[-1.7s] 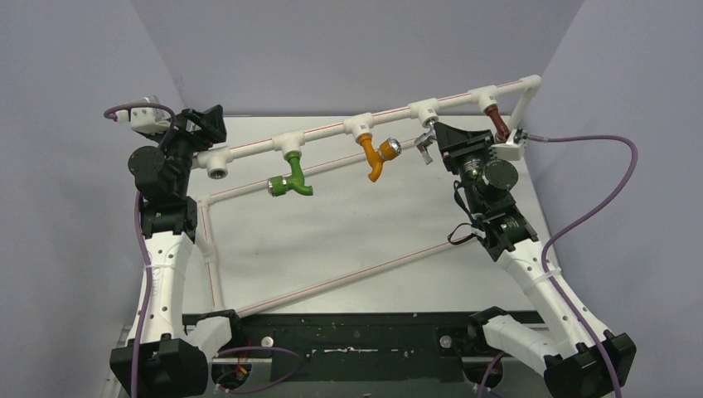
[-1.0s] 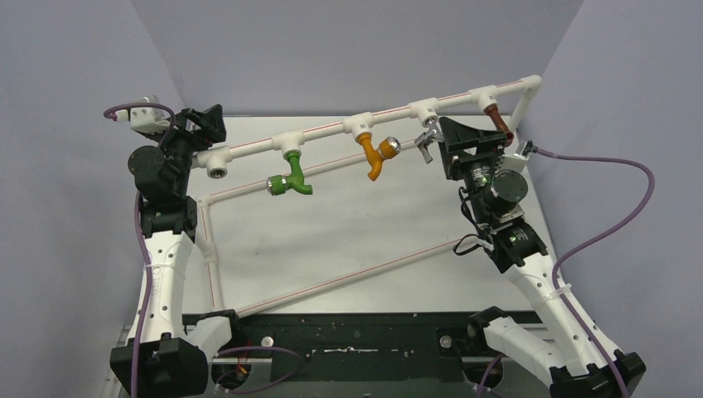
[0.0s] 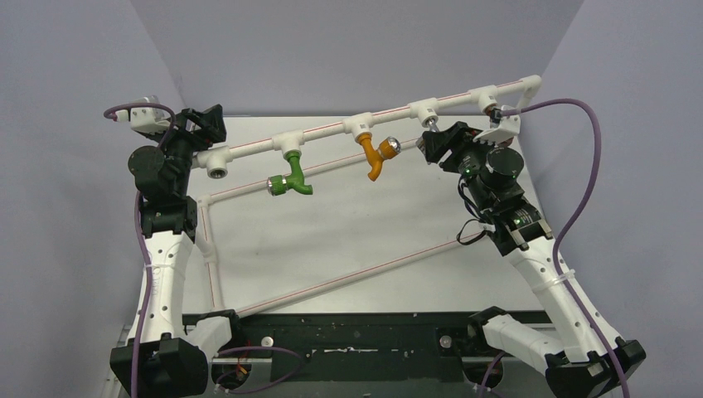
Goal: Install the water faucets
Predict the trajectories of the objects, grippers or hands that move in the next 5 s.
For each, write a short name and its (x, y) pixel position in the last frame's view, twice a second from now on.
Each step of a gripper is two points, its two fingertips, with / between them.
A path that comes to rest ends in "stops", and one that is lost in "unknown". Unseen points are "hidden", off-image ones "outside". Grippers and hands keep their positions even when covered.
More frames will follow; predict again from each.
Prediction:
robot's right gripper: (428, 133)/(446, 137) (428, 131)/(440, 135) (427, 131)/(431, 134) (428, 130)/(429, 134) (430, 128)/(428, 133) (439, 124)/(428, 141) (442, 141)/(440, 162) (446, 143)/(470, 145) (442, 159)/(471, 138) (440, 149)/(459, 128) (431, 141)/(444, 121)

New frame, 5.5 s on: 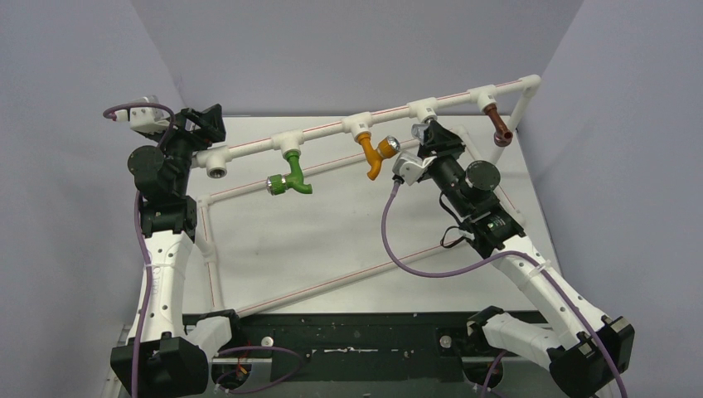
chrome faucet: (428, 132) (431, 128) (438, 126) (444, 132) (443, 137) stops
robot's right gripper: (426, 130)/(430, 124) (427, 127)/(433, 123) (433, 124)/(439, 125) (437, 129)/(439, 133) (437, 131)/(435, 136) (432, 134)/(427, 154) (446, 150)/(460, 165) (431, 154)/(465, 138) (427, 148)/(451, 125) (430, 135)/(444, 122) (429, 133)/(437, 128)

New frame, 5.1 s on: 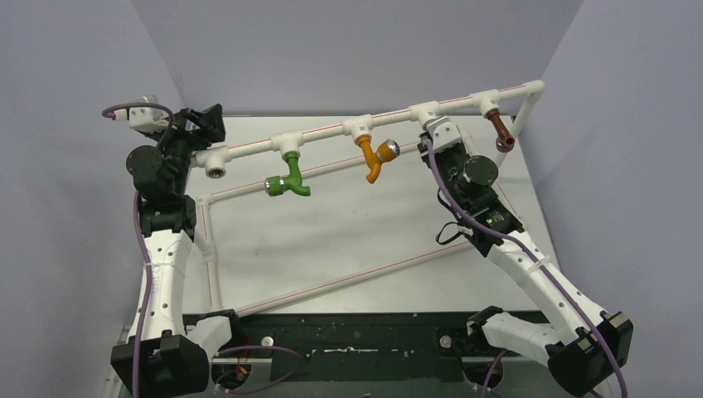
robot's right gripper: (428, 133)/(436, 129) (421, 132)/(427, 134) (423, 126)/(423, 132) (425, 125)/(423, 132) (430, 116)/(422, 137) (439, 131)/(434, 154) (437, 150)/(459, 156) (435, 165)/(467, 140) (430, 151)/(449, 128) (425, 137)/(437, 123) (428, 131)/(433, 126)

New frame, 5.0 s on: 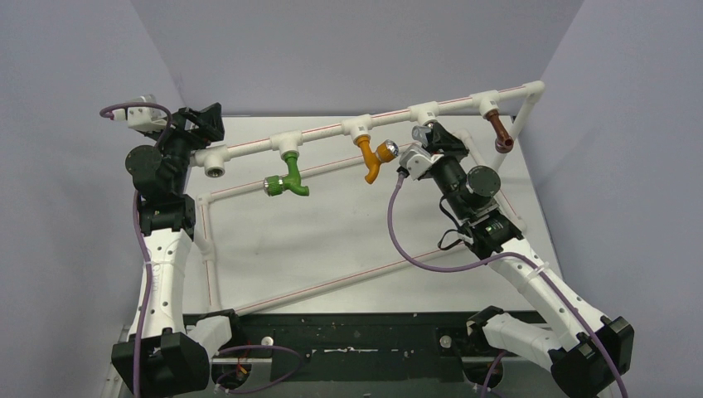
robot's right gripper: (428, 131)/(433, 126) (427, 132)/(436, 128) (424, 136)/(431, 138) (421, 138)/(421, 143) (412, 144)/(412, 144) (432, 142)/(433, 155) (439, 139)/(462, 133) (420, 143)/(446, 129) (425, 133)/(442, 126) (427, 131)/(436, 127) (426, 132)/(437, 130)

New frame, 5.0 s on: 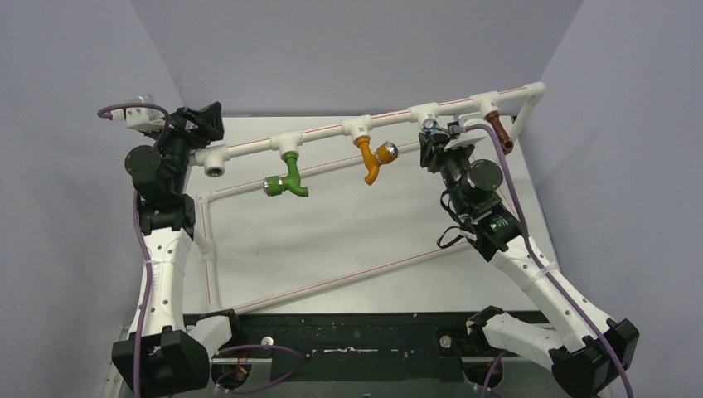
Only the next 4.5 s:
robot's left gripper: (191, 115)/(219, 107) (190, 114)/(218, 107) (190, 114)/(218, 107) (193, 113)/(221, 106) (202, 114)/(228, 107) (201, 96)/(229, 95) (245, 136)/(267, 147) (274, 173)/(295, 199) (269, 186)/(287, 229) (254, 198)/(271, 246)
robot's right gripper: (426, 132)/(437, 130) (428, 134)/(437, 136) (427, 135)/(446, 139) (438, 148)/(474, 148) (456, 173)/(494, 175) (452, 203)/(489, 207) (465, 212)/(498, 220) (466, 211)/(498, 219) (456, 201)/(487, 205) (457, 202)/(487, 205)

